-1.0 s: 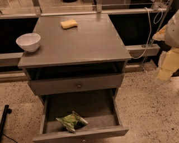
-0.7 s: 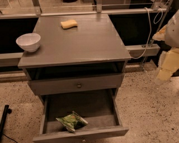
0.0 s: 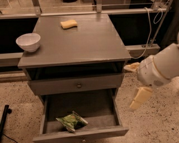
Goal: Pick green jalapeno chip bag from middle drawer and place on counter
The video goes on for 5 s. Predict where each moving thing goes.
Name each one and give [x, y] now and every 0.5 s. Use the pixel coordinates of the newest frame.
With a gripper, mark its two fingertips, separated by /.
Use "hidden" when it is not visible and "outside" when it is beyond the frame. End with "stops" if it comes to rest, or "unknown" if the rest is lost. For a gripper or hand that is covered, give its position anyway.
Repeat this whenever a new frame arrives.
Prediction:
robot gripper: [124, 68]/[130, 110] [114, 75]/[125, 118] [102, 83]/[111, 124] [86, 94]/[91, 133] [74, 104]/[75, 141] [77, 104]/[73, 137] [79, 104]/[72, 134] [77, 103]/[69, 132] [74, 106]/[69, 135] [72, 114]/[69, 130] [70, 118]/[69, 124]

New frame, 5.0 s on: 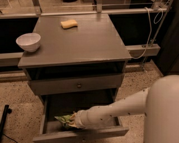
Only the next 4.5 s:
green jalapeno chip bag: [69, 121] [63, 118] [56, 112] [53, 105] [54, 96] [59, 82] [67, 59] [74, 42] [82, 40] [86, 44]
robot gripper: [70, 118]/[69, 124] [65, 114]/[64, 119] [61, 108]/[62, 113] [58, 98]/[60, 105] [58, 87]/[62, 94] [62, 73]/[66, 80] [69, 50]/[73, 57] [76, 33]/[80, 41] [83, 31]/[85, 38] [85, 37]/[88, 43]

